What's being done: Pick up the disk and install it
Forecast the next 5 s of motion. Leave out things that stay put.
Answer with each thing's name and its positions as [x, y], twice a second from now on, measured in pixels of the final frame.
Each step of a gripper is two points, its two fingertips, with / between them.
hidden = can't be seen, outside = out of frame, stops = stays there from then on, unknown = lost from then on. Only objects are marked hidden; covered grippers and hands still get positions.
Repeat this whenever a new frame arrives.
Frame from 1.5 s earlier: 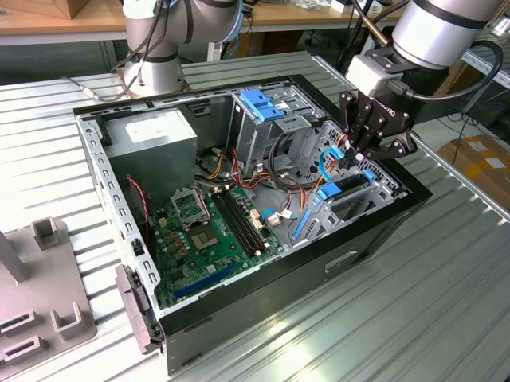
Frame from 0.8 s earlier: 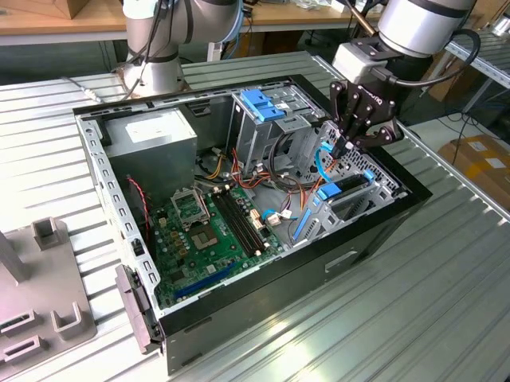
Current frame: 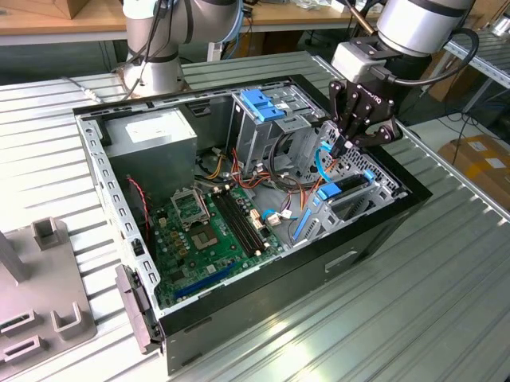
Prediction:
gripper: [340, 152]/[340, 152] [340, 152]/[340, 152] [342, 151]/[343, 152] [344, 150]/[345, 150] [347, 145]/[347, 145] [346, 148]/[347, 148] [342, 144]/[351, 152] [342, 144]/[353, 155] [343, 148]/[354, 159] stops

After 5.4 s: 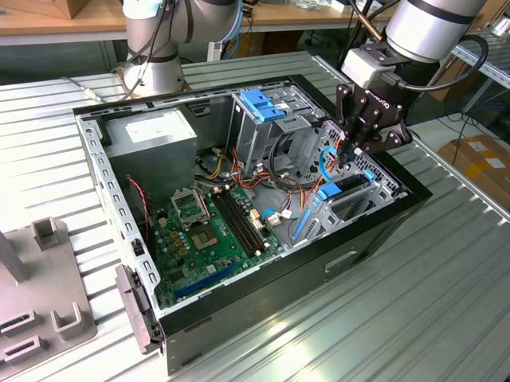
gripper: [343, 152]/[351, 160] [346, 155]/[349, 158] [349, 158]/[351, 161] [350, 163]/[352, 166] [353, 165]/[355, 168] [353, 167]/[356, 170] stops

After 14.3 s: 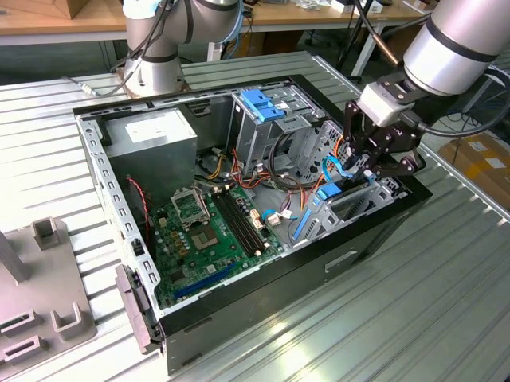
gripper: [350, 167]/[359, 177] [351, 167]/[359, 176] [351, 166]/[359, 176] [351, 166]/[359, 176] [353, 163]/[361, 173] [355, 159]/[363, 169] [355, 159]/[364, 168] [355, 158]/[363, 167] [352, 155]/[361, 165] stops

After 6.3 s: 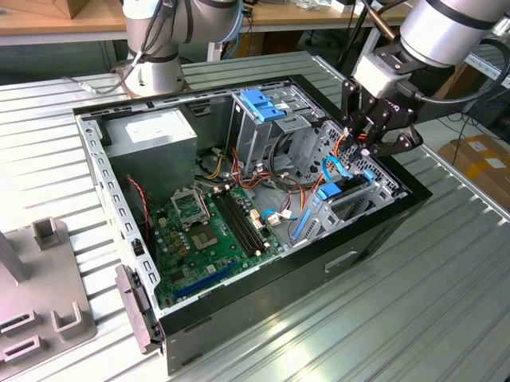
gripper: [347, 148]/[355, 157] [345, 144]/[353, 153] [344, 141]/[353, 150] [345, 141]/[353, 150] [345, 141]/[353, 150] [345, 141]/[354, 150] [345, 141]/[354, 150] [345, 140]/[354, 149] [344, 137]/[353, 145] [348, 134]/[356, 142] [358, 129]/[366, 138]

